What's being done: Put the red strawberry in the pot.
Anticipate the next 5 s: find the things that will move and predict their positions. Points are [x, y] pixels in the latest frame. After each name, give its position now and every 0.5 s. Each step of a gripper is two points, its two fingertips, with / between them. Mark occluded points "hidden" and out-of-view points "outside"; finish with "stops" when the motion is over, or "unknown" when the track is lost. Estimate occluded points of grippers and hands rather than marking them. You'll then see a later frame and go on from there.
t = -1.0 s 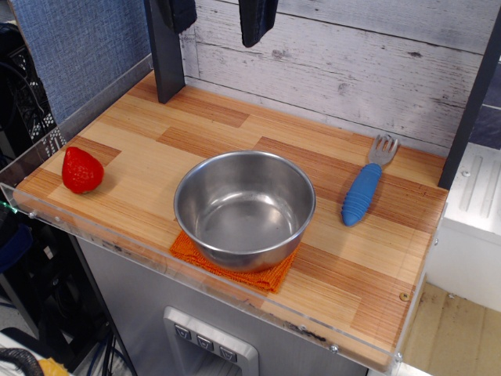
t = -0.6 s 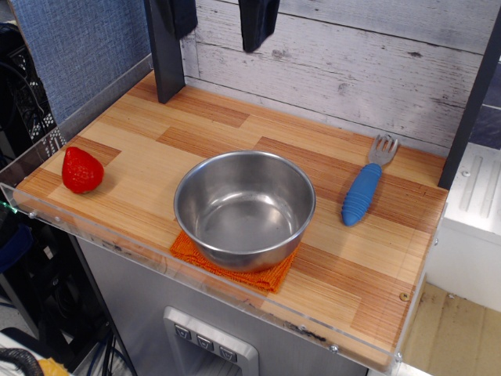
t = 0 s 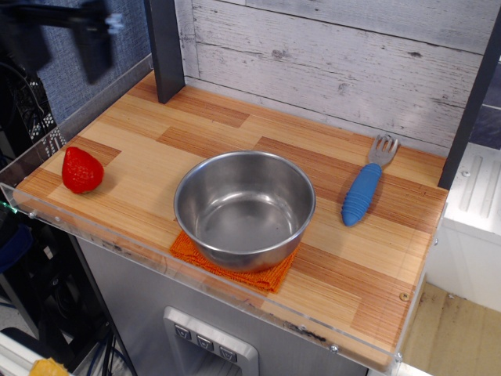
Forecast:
red strawberry: [81, 171] [81, 171] [81, 171] [82, 170] [82, 170] [84, 164] [75, 121] [153, 85] [227, 159] [227, 187] [231, 216]
black robot gripper: [33, 70]/[92, 82] [18, 105]/[70, 115] [40, 146]/[90, 159] [50, 169]/[96, 182] [54, 183]/[98, 194] [59, 178]/[98, 188] [47, 135]/[94, 144] [123, 101]/[176, 117] [196, 169]/[243, 192] [177, 154]/[232, 177] [135, 73]/[203, 90]

